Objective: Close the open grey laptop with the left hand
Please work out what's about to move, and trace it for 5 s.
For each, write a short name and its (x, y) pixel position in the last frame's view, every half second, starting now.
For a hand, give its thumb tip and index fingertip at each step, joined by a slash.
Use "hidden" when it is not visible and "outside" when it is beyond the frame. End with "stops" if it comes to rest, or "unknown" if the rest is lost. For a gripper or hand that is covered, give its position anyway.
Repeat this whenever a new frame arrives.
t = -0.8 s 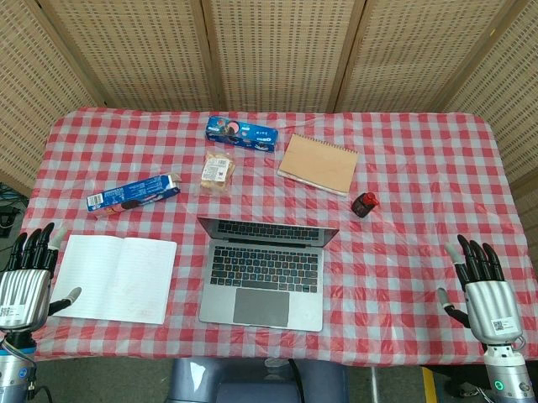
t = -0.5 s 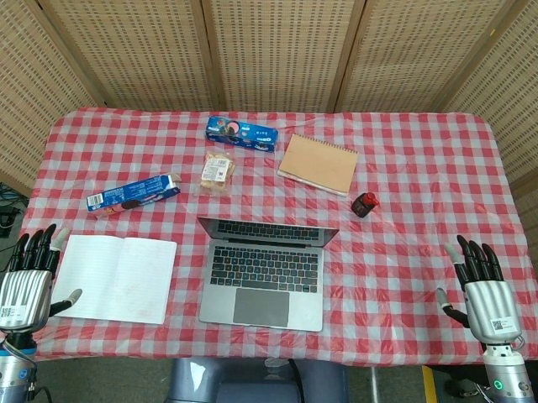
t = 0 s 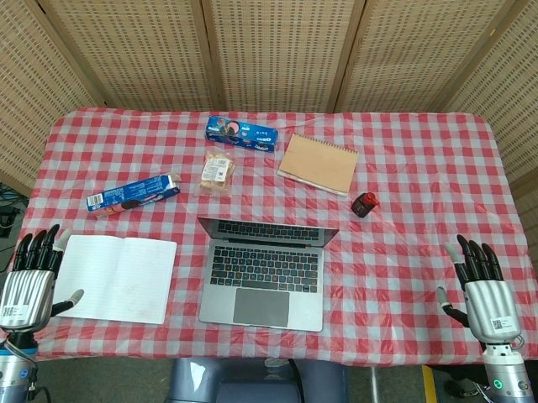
grey laptop: (265, 273) (265, 273) (265, 273) (265, 273) (265, 273) (265, 273) (264, 278) (264, 283) stops
left robot hand: (82, 291)/(70, 230) (92, 294)/(88, 233) (125, 253)/(137, 202) (171, 221)/(207, 181) (216, 217)/(244, 196) (236, 226)/(259, 206) (249, 237)/(267, 225) (251, 253)/(267, 247) (246, 272)/(261, 268) (238, 299)/(253, 294) (230, 311)/(245, 308)
right robot hand: (440, 288)/(446, 244) (440, 288)/(446, 245) (441, 286)/(448, 243) (447, 283)/(456, 238) (456, 280)/(466, 236) (460, 278)/(472, 234) (461, 277)/(473, 234) (460, 277)/(470, 234) (459, 277)/(469, 234) (461, 276)/(470, 234) (465, 275)/(473, 233)

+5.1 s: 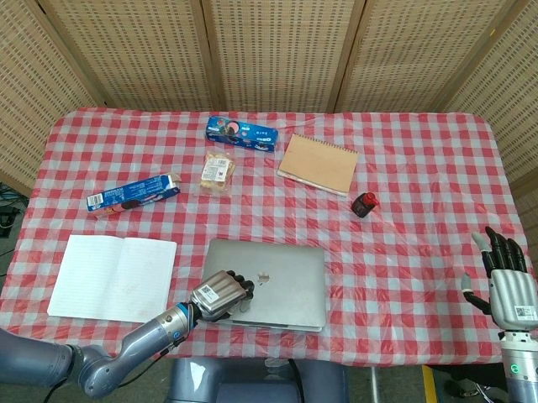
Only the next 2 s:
left robot hand: (229, 313)/(243, 310) (227, 317)/(240, 314) (225, 313)/(248, 299) (197, 294)/(219, 264) (156, 268)/(169, 225)

